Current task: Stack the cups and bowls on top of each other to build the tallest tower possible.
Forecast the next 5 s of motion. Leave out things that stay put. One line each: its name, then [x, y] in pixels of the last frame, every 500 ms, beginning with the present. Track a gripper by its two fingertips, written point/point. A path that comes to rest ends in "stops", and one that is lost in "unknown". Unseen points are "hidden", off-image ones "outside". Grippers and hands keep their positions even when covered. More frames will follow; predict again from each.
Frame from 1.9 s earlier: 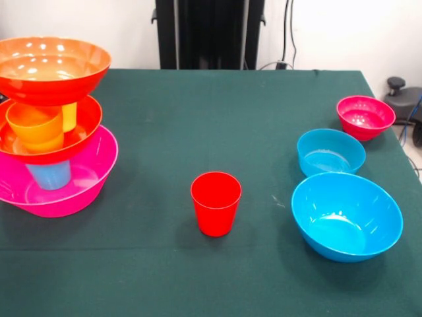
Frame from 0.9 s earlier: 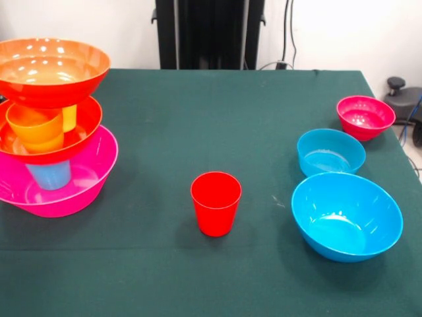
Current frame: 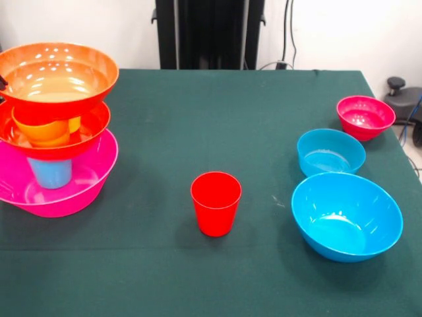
shallow orange bowl: [54, 83] [54, 82] [53, 82] [55, 83] [63, 97] [48, 116] [45, 118] [51, 115] [65, 108] [80, 101] [87, 91]
shallow orange bowl: [51, 123] [50, 122] [49, 122] [49, 122] [62, 132] [62, 147] [62, 147] [64, 145] [67, 140] [68, 138] [69, 137]
orange cup: [42, 122] [44, 121] [44, 121] [44, 122] [50, 141] [46, 157] [46, 158] [47, 155] [50, 150] [54, 146] [68, 149]
yellow cup: [61, 106] [60, 105] [59, 104] [59, 104] [74, 120] [87, 135] [87, 136] [90, 136] [95, 135] [98, 132] [99, 131]
gripper: [2, 90]/[2, 90] [2, 91]/[2, 91] [2, 91]/[2, 91] [3, 90]/[1, 91] [15, 81]/outside [15, 81]/outside [15, 81]/outside [19, 78]/outside [38, 74]/[12, 89] [56, 73]/[32, 87] [64, 68]/[41, 81]

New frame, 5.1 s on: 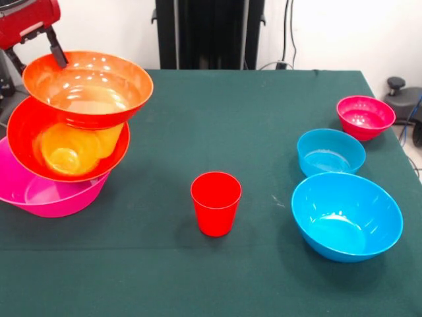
shallow orange bowl: [88, 90] [95, 85] [96, 82] [92, 82] [94, 82] [98, 82] [96, 82] [94, 82] [94, 82] [128, 105] [155, 130]
shallow orange bowl: [69, 137] [68, 136] [69, 133] [69, 133] [68, 133] [68, 133] [66, 134] [66, 134] [67, 133] [57, 139] [46, 147]
orange cup: [70, 149] [81, 153] [81, 151] [82, 150] [82, 149] [82, 150] [82, 151] [81, 151] [81, 150] [64, 162] [37, 177]
yellow cup: [100, 131] [101, 129] [101, 126] [99, 125] [99, 125] [101, 125] [99, 126] [98, 126] [99, 126] [90, 129] [81, 149]
gripper: [64, 67]/[41, 81] [62, 66]/[39, 80] [60, 68]/[38, 81] [58, 67]/[35, 80] [53, 62]/[30, 75] [53, 57]/[29, 70] [48, 57]/[24, 70] [42, 57]/[17, 70] [34, 59]/[9, 71] [22, 67]/outside [20, 71]/outside

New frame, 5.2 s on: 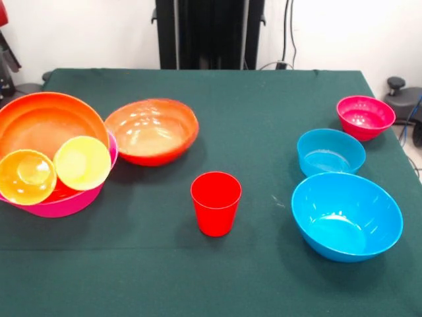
gripper: [15, 72]/outside [14, 72]/outside [22, 85]/outside [75, 116]/[45, 127] [177, 131]/[146, 143] [244, 151]/[211, 160] [192, 167]/[157, 172] [161, 168]/[127, 172] [178, 174]/[142, 177] [254, 183]/[215, 184] [300, 182]/[261, 182]

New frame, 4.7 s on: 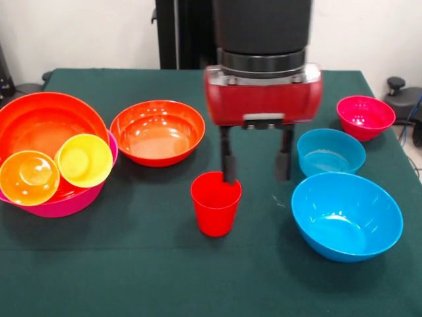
gripper: [278, 182]/[238, 183] [300, 186]/[263, 185] [273, 199]/[239, 197] [273, 202]/[241, 201] [288, 198]/[255, 197] [314, 194]/[280, 194] [329, 194]/[296, 194] [324, 195]/[292, 195] [321, 200]/[290, 200] [319, 206]/[289, 206] [314, 211]/[286, 211]

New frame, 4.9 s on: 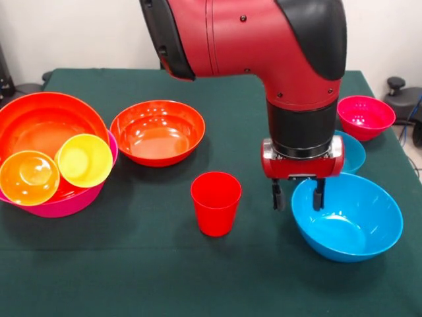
large blue bowl: [347, 217] [347, 217] [338, 211] [335, 209] [339, 210] [341, 211] [341, 211] [351, 207] [351, 196] [326, 157] [294, 108]
gripper: [315, 210]/[286, 210] [305, 216]/[277, 215] [290, 223]/[263, 222] [289, 225]/[263, 224] [297, 225]/[269, 225] [305, 224]/[279, 224] [318, 214]/[292, 214] [310, 213]/[310, 213] [302, 200]/[302, 200] [274, 164]/[274, 164] [239, 118]/[239, 118]

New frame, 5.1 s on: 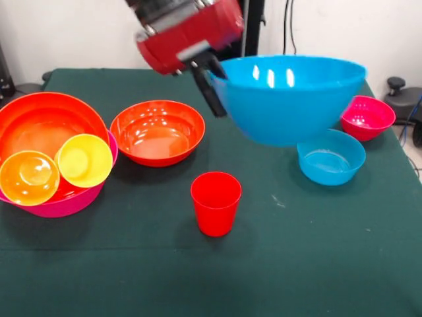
large blue bowl: [288, 98] [196, 64] [134, 69] [135, 74] [126, 75] [86, 83] [50, 91] [29, 98] [36, 105] [41, 110] [42, 113]
gripper: [235, 115]/[235, 115] [162, 85]/[162, 85] [99, 91]/[99, 91] [102, 99]/[102, 99] [95, 99]/[95, 99] [58, 103]/[58, 103] [12, 110]/[12, 110] outside outside [1, 129]/[1, 129] [1, 131]/[1, 131]

